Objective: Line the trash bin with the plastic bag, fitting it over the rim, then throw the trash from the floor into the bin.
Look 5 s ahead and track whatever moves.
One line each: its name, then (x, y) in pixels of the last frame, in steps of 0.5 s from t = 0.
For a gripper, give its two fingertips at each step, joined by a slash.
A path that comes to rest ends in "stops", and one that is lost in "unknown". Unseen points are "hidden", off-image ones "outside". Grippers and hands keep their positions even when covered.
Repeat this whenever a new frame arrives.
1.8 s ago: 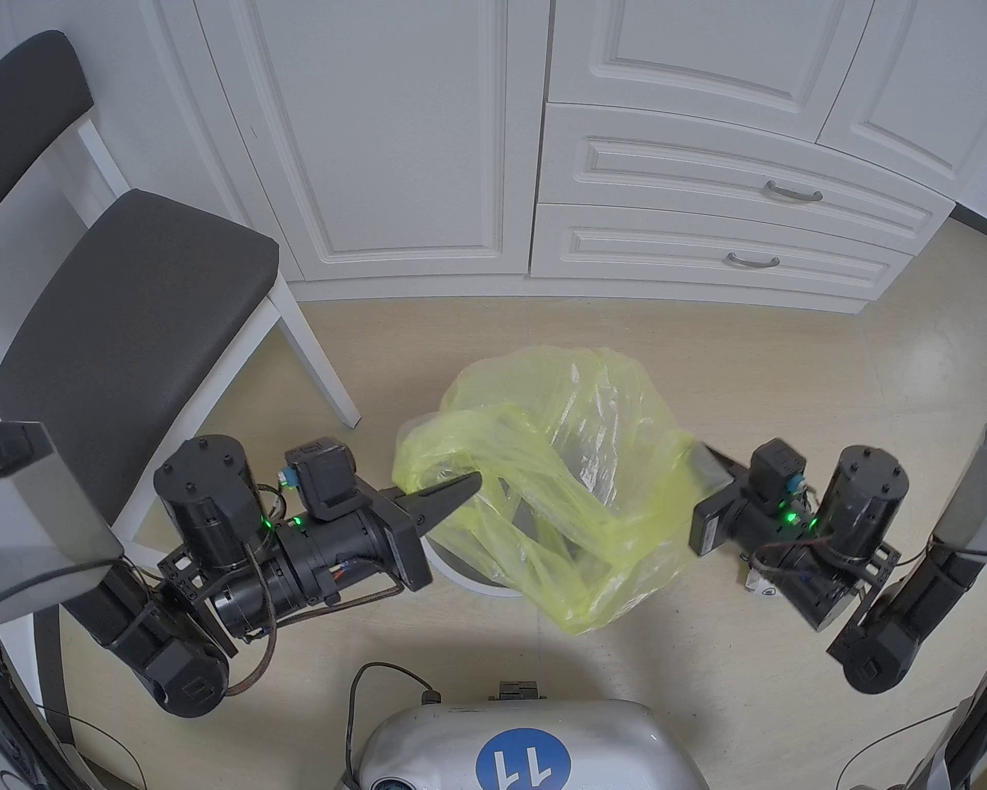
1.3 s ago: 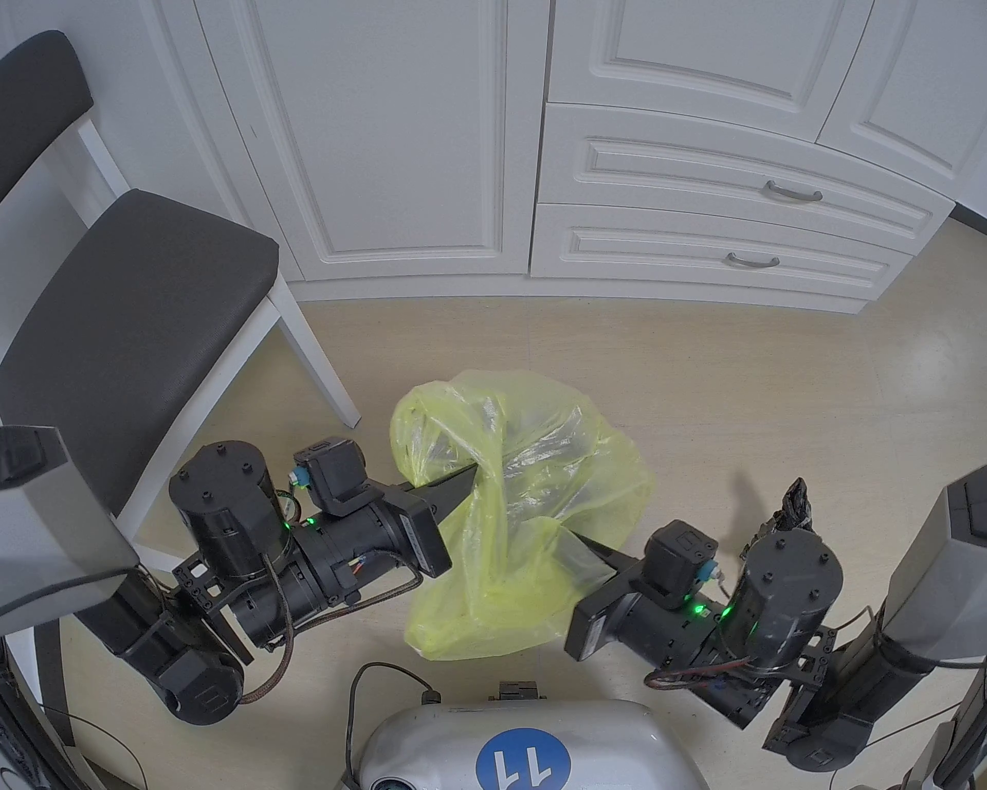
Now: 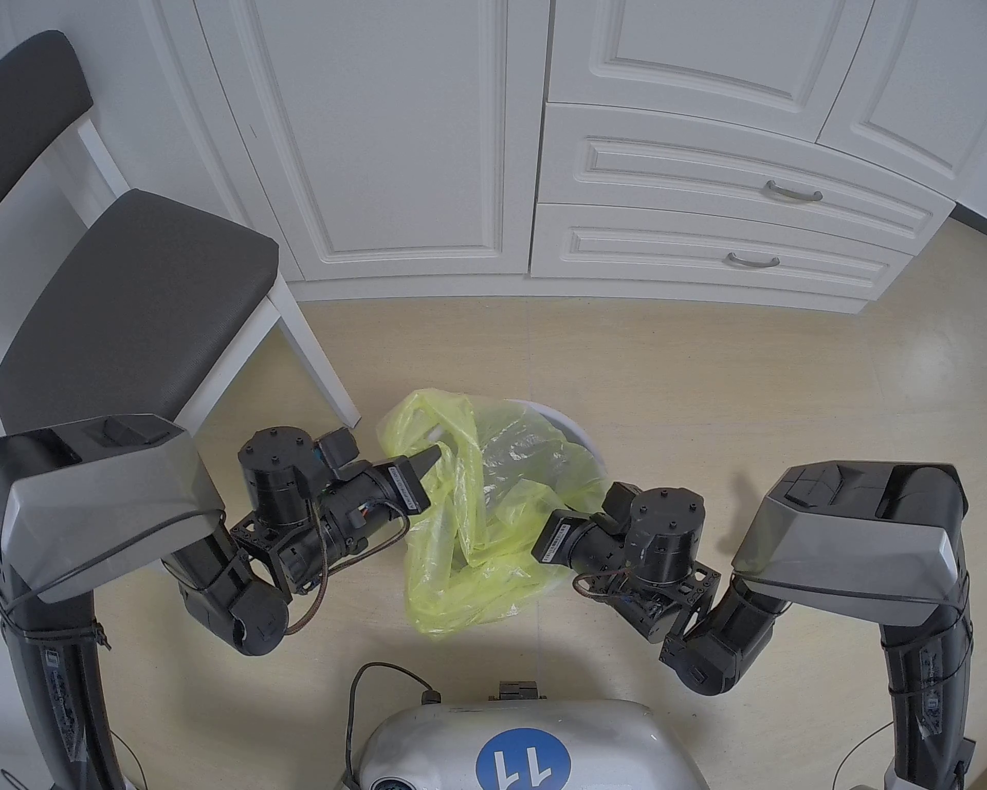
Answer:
yellow plastic bag: (490, 505) (481, 500) (490, 494) (498, 487) (512, 494) (520, 500) (515, 480) (509, 464) (510, 487) (520, 505) (520, 529)
robot's left gripper: (434, 452)/(438, 451) (406, 458)/(409, 457) (433, 487)/(436, 486) (420, 471)/(424, 470) (401, 461)/(404, 460) (397, 454)/(401, 453) (408, 429)/(412, 427) (437, 423)/(440, 420) (445, 455)/(449, 453) (418, 489)/(422, 489) (398, 531)/(402, 531)
robot's right gripper: (538, 501)/(541, 501) (547, 474)/(551, 475) (559, 432)/(607, 448) (588, 408)/(649, 424) (654, 484)/(720, 466) (669, 523)/(736, 495) (617, 486)/(685, 482) (598, 435)/(660, 455) (609, 449)/(674, 461) (660, 494)/(727, 484) (648, 560)/(714, 533)

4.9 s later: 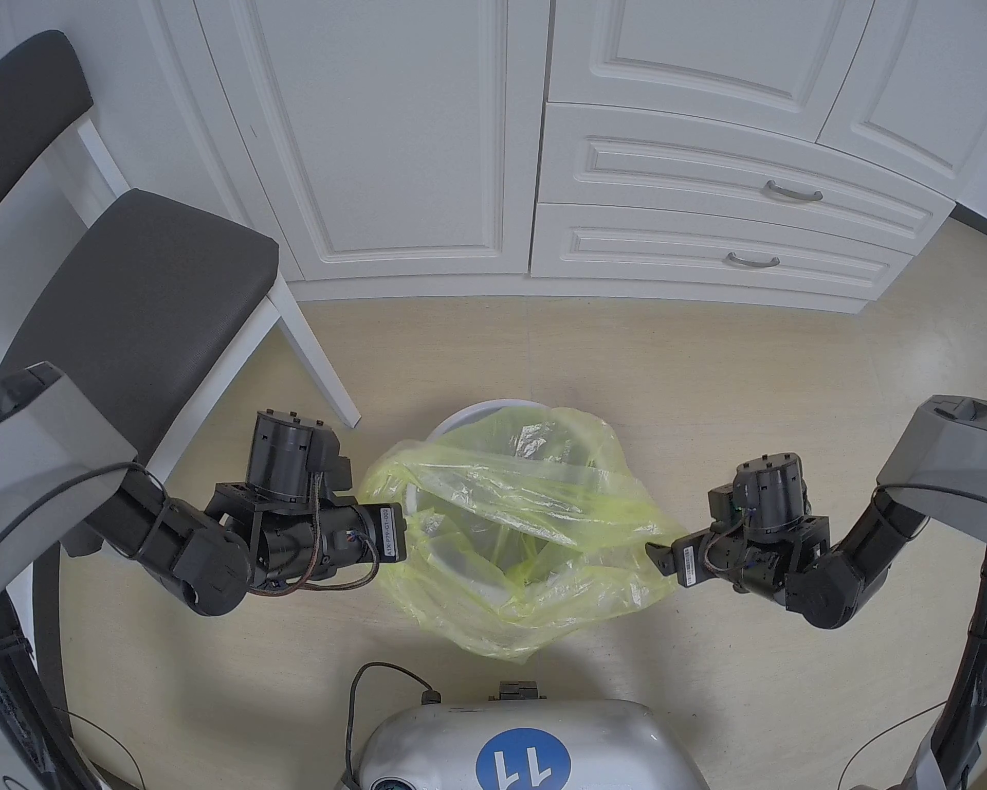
yellow plastic bag: (520, 531) (523, 523) (526, 514) (531, 508) (541, 508) stops
robot's left gripper: (400, 525)/(404, 525) (389, 524)/(393, 524) (390, 503)/(394, 502) (399, 484)/(403, 484) (385, 472)/(389, 471) (379, 472)/(382, 470) (380, 468)/(384, 467) (382, 470)/(386, 469) (386, 472)/(390, 471) stops
robot's right gripper: (652, 549)/(718, 524) (648, 548)/(716, 521) (648, 551)/(714, 513) (665, 508)/(713, 470) (693, 550)/(723, 513) (716, 530)/(741, 494) (728, 470)/(779, 428) (621, 547)/(714, 479) (498, 636)/(581, 548) (503, 563)/(580, 496) (472, 568)/(565, 492)

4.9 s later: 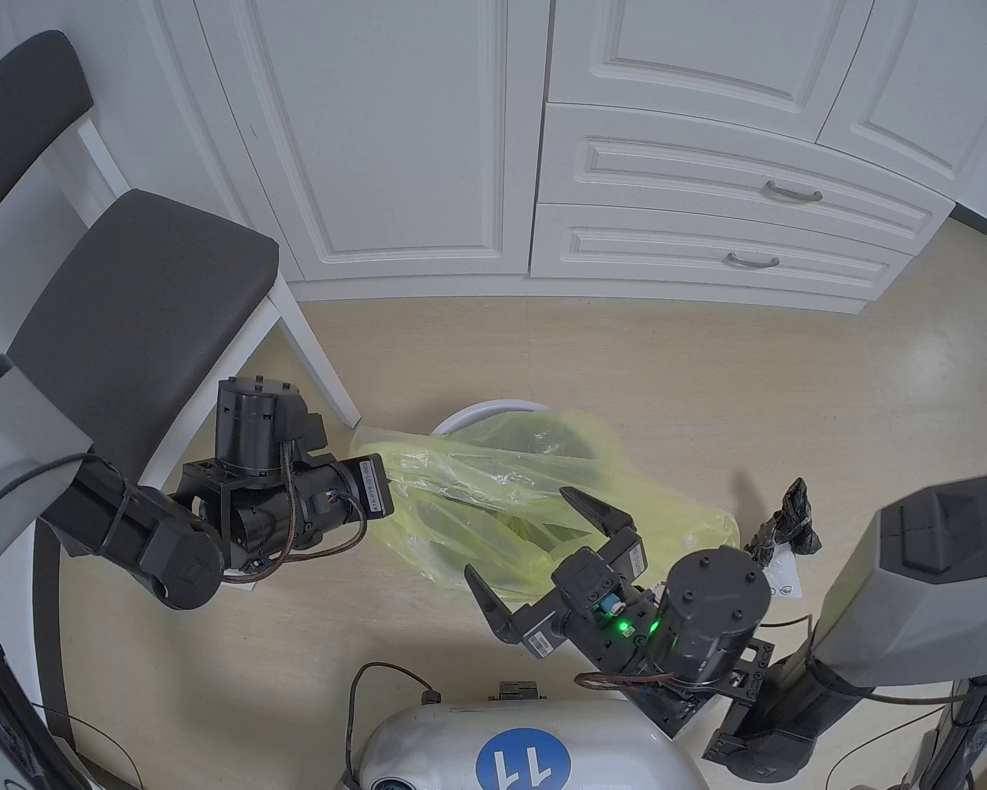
yellow plastic bag: (540, 508) (538, 509) (538, 508) (534, 491) (535, 475) (537, 476) (535, 464) (534, 458) (538, 472) (543, 478) (536, 482)
robot's left gripper: (385, 476)/(390, 475) (383, 483)/(387, 482) (382, 481)/(387, 480) (386, 459)/(390, 458) (409, 423)/(413, 422) (418, 457)/(422, 456) (414, 437)/(418, 436) (411, 429)/(415, 428) (419, 437)/(423, 436) (417, 436)/(421, 435) (376, 458)/(385, 456)
robot's right gripper: (472, 572)/(562, 498) (495, 515)/(586, 453) (516, 490)/(570, 457) (525, 422)/(530, 420) (535, 360)/(540, 360) (537, 420)/(541, 419) (545, 350)/(549, 350) (501, 373)/(581, 369) (543, 381)/(625, 370) (588, 385)/(668, 386) (601, 395)/(680, 390)

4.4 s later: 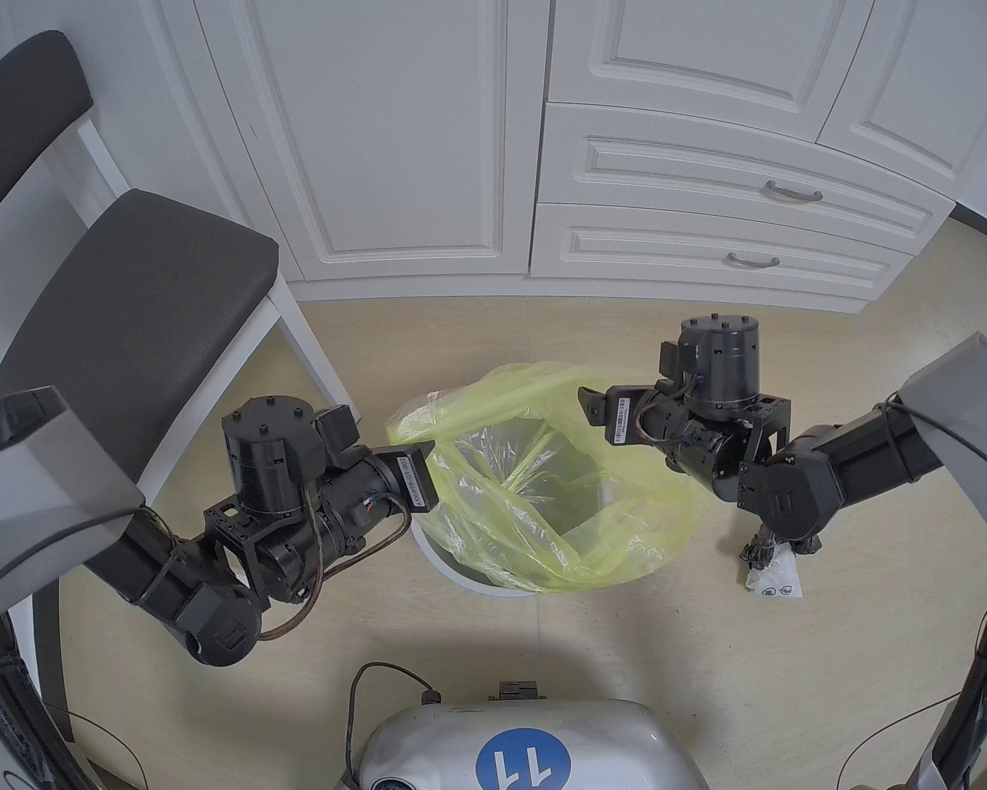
yellow plastic bag: (544, 477) (537, 481) (530, 486) (526, 487) (521, 480) (521, 474) (522, 479) (522, 483) (523, 484) (523, 489) (523, 499)
robot's left gripper: (426, 440)/(430, 439) (379, 456)/(383, 455) (323, 449)/(399, 443) (338, 467)/(412, 461) (324, 469)/(391, 455) (320, 454)/(382, 429) (319, 486)/(381, 465) (306, 485)/(373, 471) (300, 467)/(372, 458) (314, 472)/(390, 467) (318, 484)/(396, 489)
robot's right gripper: (584, 396)/(665, 393) (600, 392)/(679, 388) (600, 409)/(679, 401) (610, 425)/(684, 413) (603, 413)/(675, 406) (602, 397)/(668, 396) (646, 428)/(651, 428) (656, 420)/(660, 420) (647, 418)/(672, 411) (595, 457)/(668, 429) (576, 582)/(639, 527)

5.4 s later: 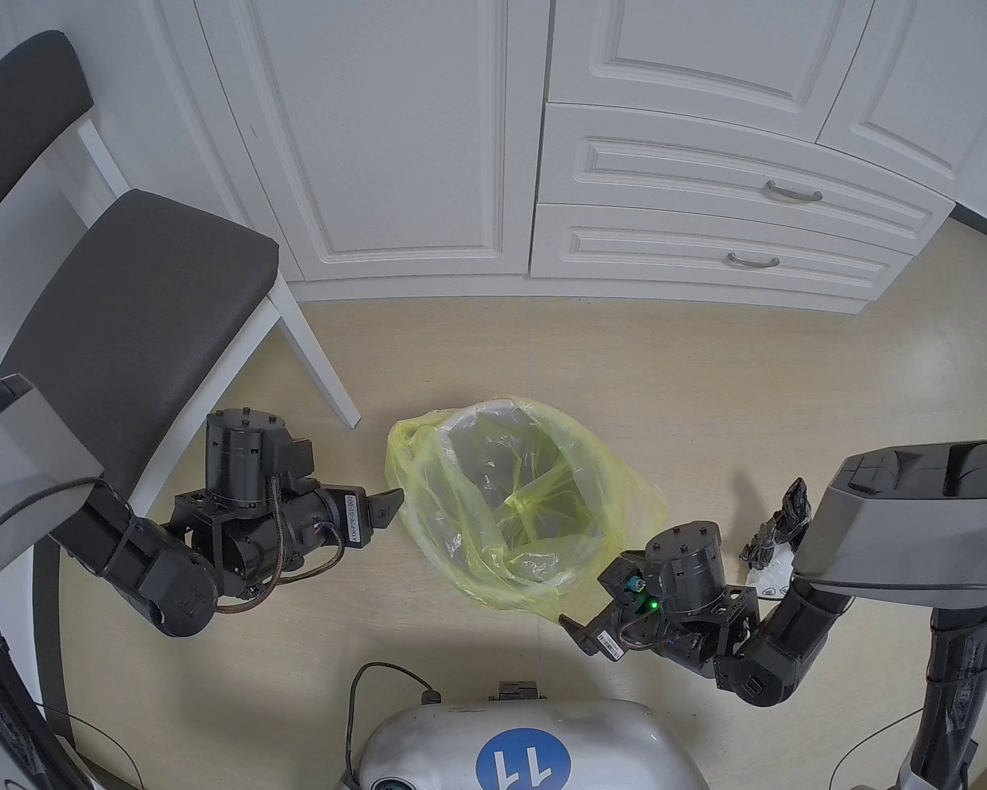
yellow plastic bag: (523, 508) (518, 483) (513, 454) (513, 441) (516, 440) (517, 438) (517, 438) (517, 438) (516, 441) stops
round white trash bin: (509, 498) (511, 486) (507, 471) (504, 464) stops
robot's left gripper: (321, 489)/(399, 494) (314, 482)/(391, 485) (293, 454)/(371, 454) (293, 446)/(372, 444) (297, 448)/(377, 447) (316, 455)/(397, 455) (301, 422)/(378, 422) (237, 369)/(303, 374) (191, 351)/(250, 351) (184, 348)/(242, 347) (181, 349)/(239, 347)
robot's right gripper: (567, 620)/(625, 560) (592, 542)/(655, 498) (608, 455)/(674, 432) (621, 382)/(683, 386) (646, 419)/(705, 415) (678, 407)/(738, 397) (635, 394)/(703, 383) (551, 376)/(557, 375) (506, 441)/(510, 440) (509, 493)/(513, 491) (517, 518)/(521, 516)

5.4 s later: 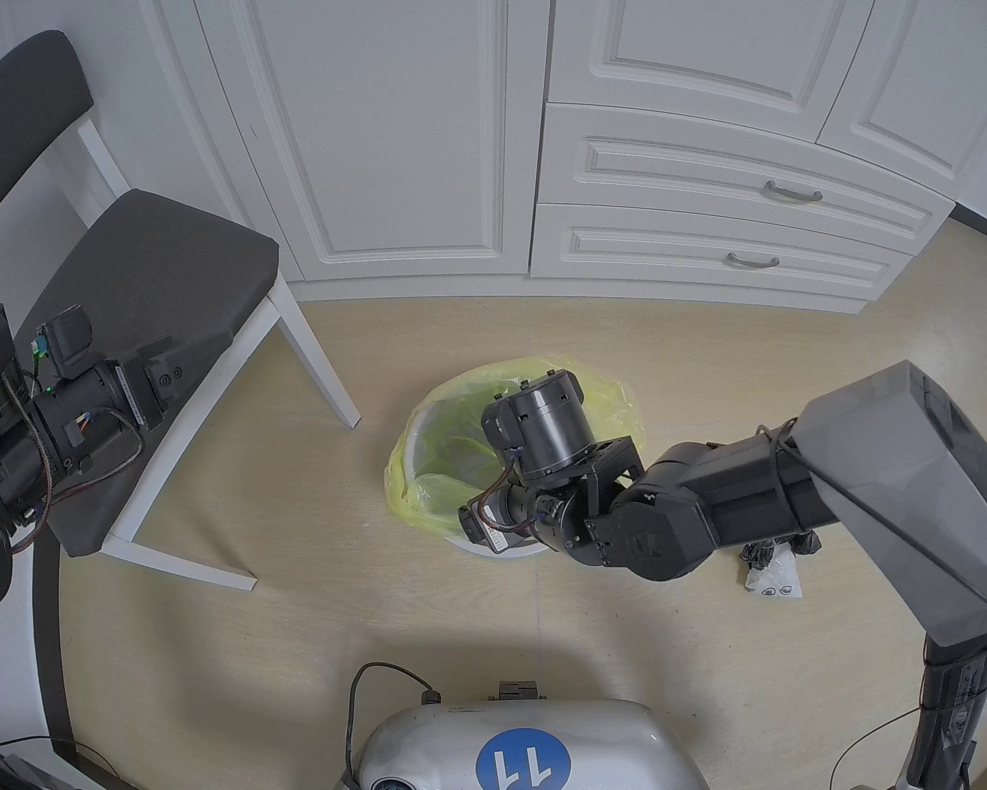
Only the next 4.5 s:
yellow plastic bag: (514, 447) (515, 446) (517, 447) (517, 449) (517, 449) (518, 449) (515, 457) (510, 469) (504, 481) (505, 484)
robot's left gripper: (168, 341)/(224, 334) (162, 342)/(213, 332) (161, 341)/(211, 331) (162, 341)/(212, 330) (155, 341)/(205, 329) (152, 341)/(202, 329) (152, 342)/(202, 329) (152, 342)/(202, 330) (153, 343)/(203, 331) (171, 349)/(221, 339)
robot's right gripper: (467, 513)/(543, 469) (471, 497)/(522, 471) (491, 500)/(495, 498) (490, 573)/(494, 570) (449, 547)/(526, 499) (455, 527)/(523, 487) (498, 525)/(501, 523) (484, 587)/(488, 584) (468, 618)/(475, 613) (455, 650)/(529, 582)

